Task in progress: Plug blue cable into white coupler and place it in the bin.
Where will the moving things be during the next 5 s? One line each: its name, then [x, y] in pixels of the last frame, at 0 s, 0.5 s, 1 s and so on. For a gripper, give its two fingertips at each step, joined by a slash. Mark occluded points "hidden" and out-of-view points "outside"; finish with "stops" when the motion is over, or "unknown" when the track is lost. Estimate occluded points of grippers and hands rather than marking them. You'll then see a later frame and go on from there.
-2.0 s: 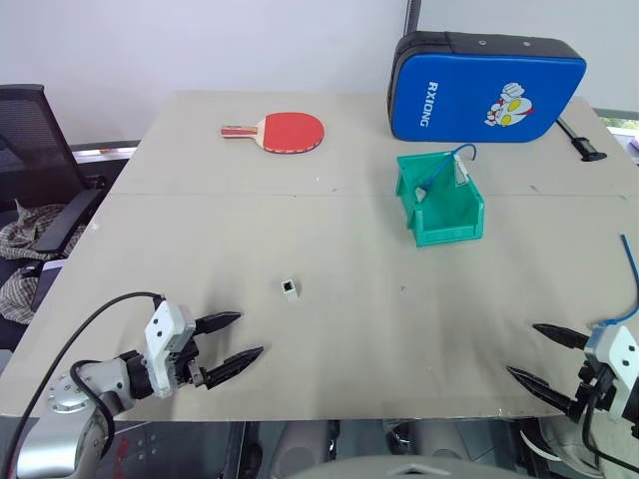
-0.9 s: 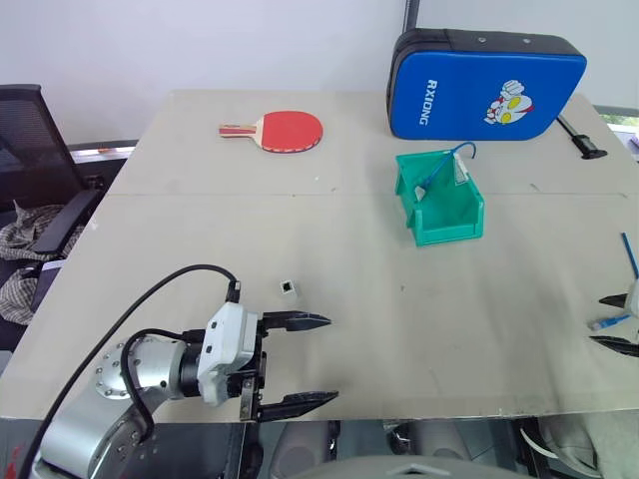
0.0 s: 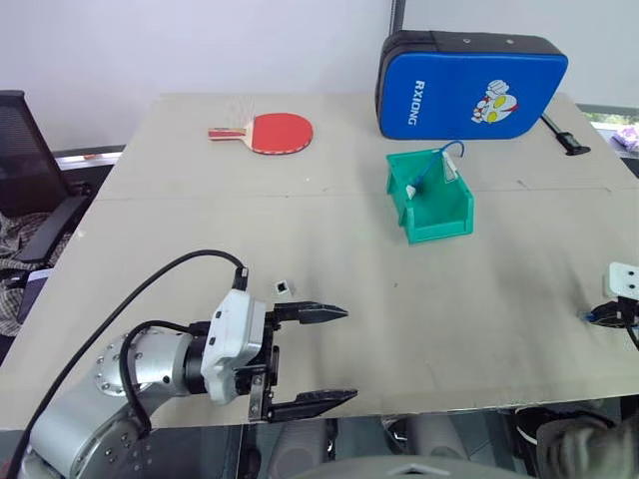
blue network cable: [625, 297] [493, 268] [497, 274] [496, 274] [493, 273] [492, 273] [492, 279] [491, 286] [492, 288] [494, 290] [487, 282]
left gripper: [348, 313]/[358, 392] [335, 272]/[357, 323] [353, 273]/[368, 317] [398, 264]/[410, 305] [429, 263]/[438, 296] [434, 280]/[437, 286] [429, 281]/[431, 287] [424, 283]/[426, 287] [416, 280]/[418, 285] [402, 262]/[407, 280] [315, 264]/[328, 290]
right gripper: [589, 313]/[587, 320] [442, 277]/[441, 285] [441, 267]/[440, 312] [511, 297]/[484, 339] [532, 310]/[494, 347] [532, 307]/[494, 342] [496, 293]/[471, 317] [461, 279]/[447, 292] [441, 270]/[436, 275] [444, 272]/[439, 277] [429, 272]/[424, 278]

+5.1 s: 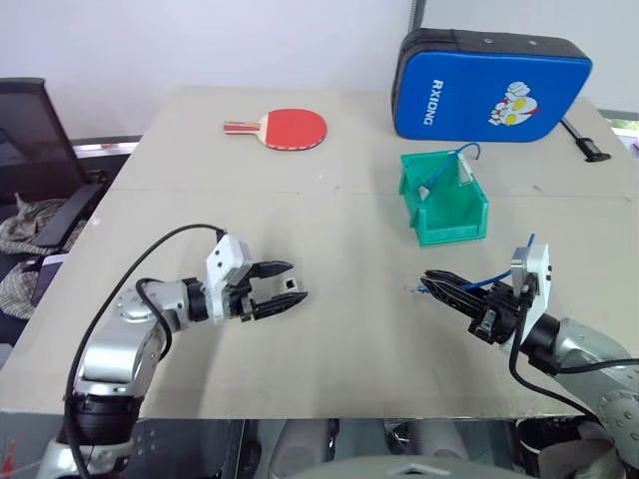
blue network cable: [485, 279] [481, 279] [472, 270] [431, 248] [422, 247] [417, 247] [411, 243] [407, 238] [407, 239] [406, 243] [405, 246]
white coupler: [292, 287] [298, 287] [320, 286] [371, 294] [377, 296] stops
left gripper: [294, 265]/[309, 293] [292, 275]/[307, 297] [323, 284]/[329, 295] [373, 290]/[377, 304] [378, 292]/[382, 307] [379, 294]/[383, 310] stops
right gripper: [425, 271]/[420, 278] [419, 273]/[414, 281] [410, 268]/[406, 277] [376, 268]/[374, 278] [374, 280]/[374, 289] [373, 283]/[374, 292] [371, 283]/[373, 292] [368, 281]/[370, 290] [368, 284]/[370, 292] [366, 284]/[368, 292] [363, 285]/[364, 293]

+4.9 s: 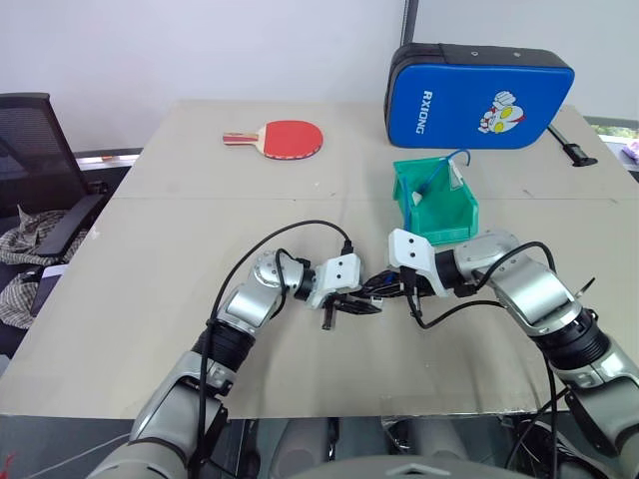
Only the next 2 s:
blue network cable: [403, 244] [425, 240] [490, 195] [476, 179] [462, 164]
white coupler: [376, 301] [384, 286] [420, 229] [426, 219] [431, 209]
left gripper: [377, 295]/[382, 310] [372, 281]/[384, 312] [351, 264]/[363, 289] [342, 251]/[357, 275] [332, 238]/[351, 260]
right gripper: [363, 284]/[364, 292] [377, 271]/[377, 280] [438, 205]/[433, 215] [478, 185]/[459, 201] [517, 165]/[486, 187]

